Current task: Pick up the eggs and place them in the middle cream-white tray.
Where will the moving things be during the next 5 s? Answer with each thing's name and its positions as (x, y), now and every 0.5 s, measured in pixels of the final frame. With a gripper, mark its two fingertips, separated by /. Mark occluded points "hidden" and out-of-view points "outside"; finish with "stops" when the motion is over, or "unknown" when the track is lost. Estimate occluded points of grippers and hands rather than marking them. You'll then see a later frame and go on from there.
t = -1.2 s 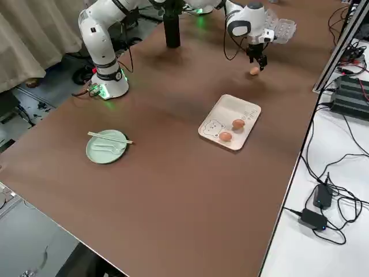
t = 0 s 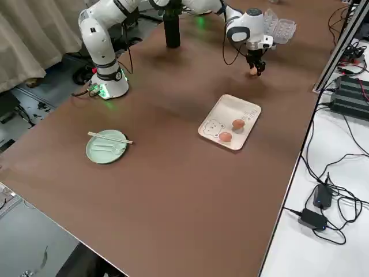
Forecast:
brown egg: (255, 71) (255, 72) (256, 72) (257, 73) (257, 76) (252, 87) (246, 98) (244, 104) (243, 108) stops
robot's right gripper: (259, 75)/(252, 70) (258, 75)/(253, 71) (257, 76)/(253, 72) (258, 77)/(254, 72) (258, 78)/(255, 73) (251, 90)/(250, 84) (245, 103)/(243, 97) (243, 111)/(241, 105) (244, 113)/(241, 107) stops

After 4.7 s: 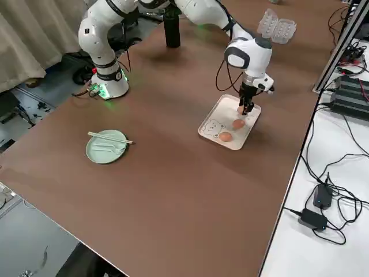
robot's right gripper: (244, 114)/(241, 106) (245, 115)/(241, 103) (245, 114)/(241, 102) (245, 114)/(241, 102) (245, 114)/(241, 102) (245, 114)/(240, 102) (244, 111)/(240, 99) (244, 99)/(240, 86) (244, 77)/(243, 62) (245, 56)/(246, 40) (242, 51)/(244, 35)

